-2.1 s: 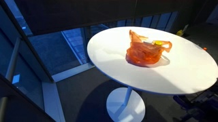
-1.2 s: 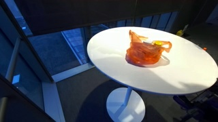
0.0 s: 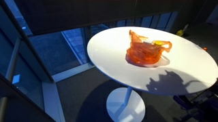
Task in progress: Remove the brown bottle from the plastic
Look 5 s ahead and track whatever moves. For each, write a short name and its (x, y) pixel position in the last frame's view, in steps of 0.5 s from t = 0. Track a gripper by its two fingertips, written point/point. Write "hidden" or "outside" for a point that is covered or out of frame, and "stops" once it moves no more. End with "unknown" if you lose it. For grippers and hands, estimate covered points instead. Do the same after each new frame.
gripper: outside outside (175, 1)/(162, 2) (169, 15)/(156, 16) (167, 26)/(154, 27) (166, 32)/(154, 35) (168, 37)/(156, 39) (167, 39)/(155, 42) (164, 41)/(153, 43) (162, 41)/(151, 44) (160, 43)/(153, 45)

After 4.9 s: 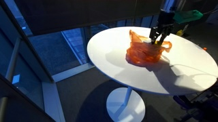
brown bottle with yellow cap: (154, 50) (155, 49) (158, 37) (161, 25) (167, 28) (171, 35) (171, 41) (170, 43) (168, 44) stops
gripper: (160, 42)/(152, 45) (159, 43)/(154, 44) (163, 31)/(157, 32) (166, 18)/(160, 19) (171, 20)/(165, 21) (176, 31)/(170, 31) (176, 36)/(170, 36) (175, 37)/(169, 37) (175, 38)/(168, 38) (176, 32)/(165, 32) (181, 21)/(169, 23)

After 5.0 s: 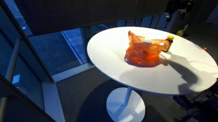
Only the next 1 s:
gripper: (181, 21)/(169, 23) (194, 6)/(181, 8) outside

